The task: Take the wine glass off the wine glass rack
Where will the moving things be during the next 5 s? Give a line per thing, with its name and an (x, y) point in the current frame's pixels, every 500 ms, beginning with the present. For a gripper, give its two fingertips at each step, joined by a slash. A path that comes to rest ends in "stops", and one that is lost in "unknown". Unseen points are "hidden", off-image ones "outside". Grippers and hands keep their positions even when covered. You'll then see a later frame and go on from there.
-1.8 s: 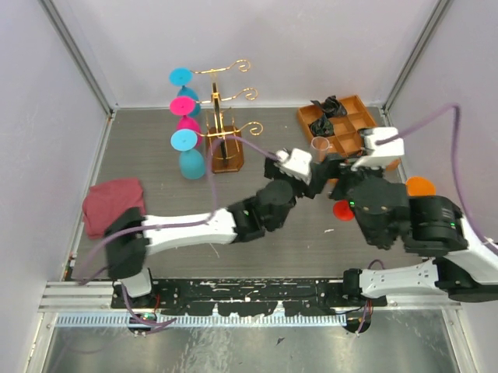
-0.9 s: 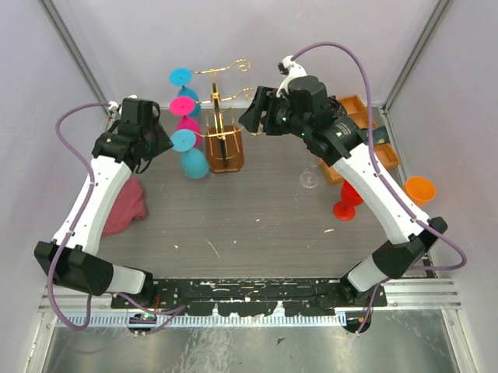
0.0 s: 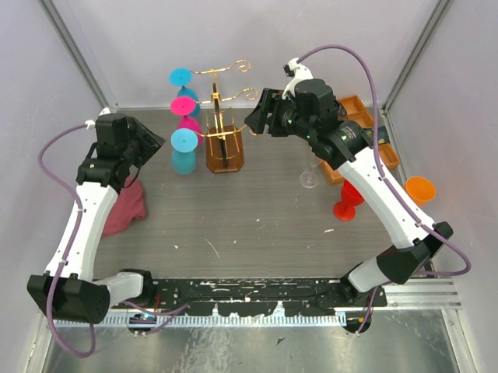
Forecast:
robot's left gripper: (152, 151)/(163, 139) (176, 139)/(180, 131) (176, 131)/(176, 131) (181, 121)/(181, 121) (179, 120)/(181, 116) (169, 134)/(175, 125) (181, 137)/(182, 136) (176, 133)/(176, 133) (174, 125)/(174, 125) (185, 126)/(185, 126) (175, 136)/(175, 136)
robot's right gripper: (247, 120)/(266, 121) (250, 119)/(270, 119) (250, 120)/(270, 120) (243, 121)/(262, 121) (241, 121)/(260, 120) (241, 121)/(260, 121) (241, 122)/(260, 121) (241, 123)/(260, 122) (242, 122)/(261, 122) (231, 117)/(248, 116) (201, 109)/(211, 114)

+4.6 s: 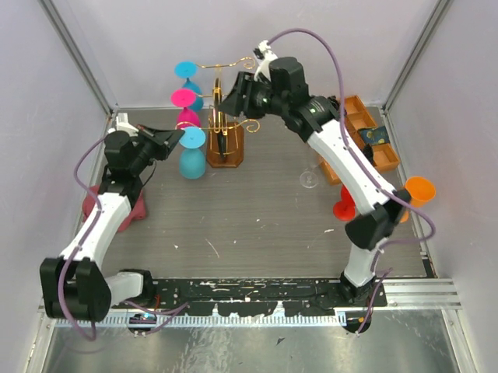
blue wine glass: (192, 156) (186, 163) (172, 157) (199, 179) (225, 190) (250, 189) (268, 187) (282, 194) (290, 198) stops
robot's left gripper: (182, 131)/(182, 131) (174, 138)/(174, 138) (175, 135)/(175, 135) (239, 191)/(239, 191) (254, 202)/(254, 202) (271, 206)/(271, 206) (286, 207)/(286, 207) (294, 210)/(295, 212) (305, 215)/(311, 228) (299, 229)/(308, 253) (246, 189)/(270, 209)
robot's right gripper: (220, 108)/(233, 109) (199, 111)/(208, 116) (202, 112)/(212, 115) (255, 73)/(269, 75) (245, 89)/(259, 90) (245, 92)/(259, 93) (250, 90)/(265, 91) (253, 88)/(268, 89) (258, 86)/(272, 87) (262, 85)/(277, 86) (266, 86)/(282, 87)

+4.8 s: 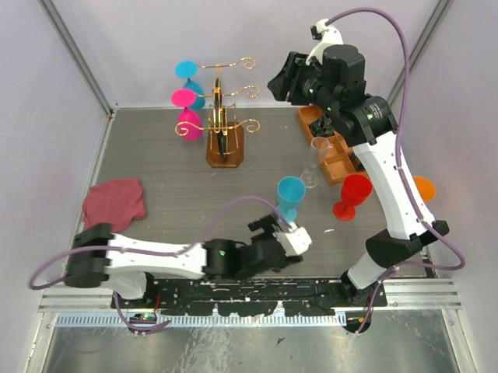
blue wine glass: (191, 88) (191, 88) (186, 94) (173, 109) (213, 110) (207, 117) (199, 125) (188, 122) (178, 118) (191, 114) (199, 116)
pink wine glass: (188, 117) (188, 117) (190, 123) (197, 139) (232, 134) (230, 140) (226, 146) stops
gold wine glass rack with wooden base: (222, 121) (222, 121) (223, 122) (228, 124) (254, 124) (252, 128) (248, 133) stops
robot's left gripper: (271, 220)/(287, 245) (191, 153)/(222, 159) (149, 149)/(181, 143) (154, 141)/(184, 137) (161, 119)/(189, 112) (186, 114)/(204, 102) (189, 114)/(199, 104) (191, 110)/(191, 110) (182, 104)/(182, 104) (192, 102)/(192, 102) (198, 98)/(198, 98)
robot's right gripper: (269, 85)/(286, 85) (226, 96)/(241, 95) (212, 123)/(225, 118) (239, 124)/(244, 121) (271, 123)/(276, 120) (266, 128)/(270, 125) stops

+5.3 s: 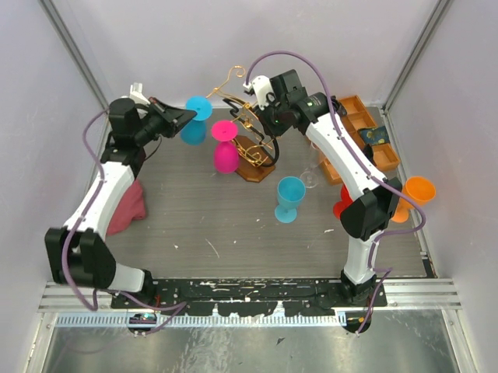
blue wine glass: (195, 124) (142, 137) (115, 143) (122, 139) (130, 144) (136, 153) (140, 159) (142, 164) stops
pink wine glass: (226, 149) (226, 149) (226, 149) (226, 149) (226, 149) (228, 149) (229, 149) (230, 148) (235, 139) (229, 140) (234, 135)
robot's left gripper: (195, 112)/(195, 112) (157, 136)/(157, 136) (146, 149)/(146, 149) (147, 154)/(147, 154) (152, 162)/(152, 162) (154, 172)/(154, 172) (160, 178)/(160, 178) (157, 181)/(162, 187) (153, 176)/(162, 187) stops
robot's right gripper: (266, 132)/(270, 128) (262, 128)/(278, 115) (255, 108)/(274, 100) (233, 117)/(247, 120) (230, 129)/(241, 133) (232, 132)/(232, 132) (231, 131)/(232, 131) (234, 130)/(235, 131) (235, 121)/(235, 122) (229, 125)/(229, 125) (231, 117)/(231, 117)

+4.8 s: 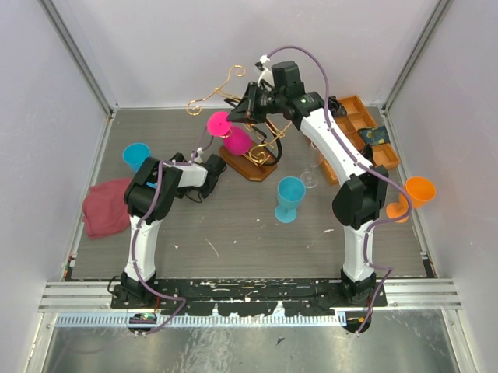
pink wine glass: (231, 135) (239, 135) (243, 139) (238, 170) (249, 193) (255, 202) (248, 208) (243, 207) (238, 208) (232, 213) (232, 214)
robot's left gripper: (151, 173)/(162, 187) (151, 174)/(162, 187) (150, 176)/(163, 189) (152, 179)/(167, 191) (153, 180)/(169, 192) (152, 185)/(171, 196) (152, 189)/(175, 198) (155, 184)/(182, 194) (157, 178)/(186, 188) (152, 171)/(182, 181) (144, 159)/(176, 168)
robot's right gripper: (228, 120)/(228, 120) (244, 120)/(244, 121) (245, 133)/(245, 133) (239, 160)/(240, 159) (245, 221)/(245, 221) (244, 226)/(245, 225) (232, 236)/(232, 236) (232, 234)/(233, 233) (233, 233)/(233, 233) (226, 238)/(228, 231) (192, 305)/(192, 286)

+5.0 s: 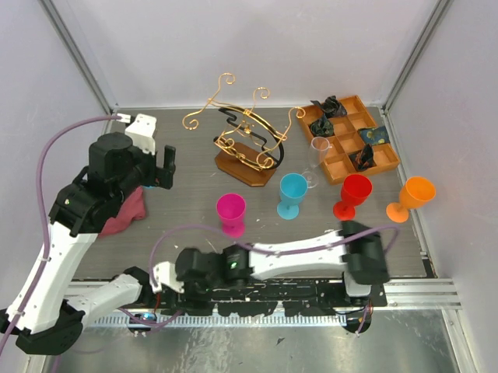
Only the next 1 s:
robot's left gripper: (142, 157)/(175, 165) (132, 146)/(166, 146) (136, 140)/(169, 138)
robot's right gripper: (189, 304)/(188, 284) (241, 126)/(265, 112) (326, 93)/(351, 102)

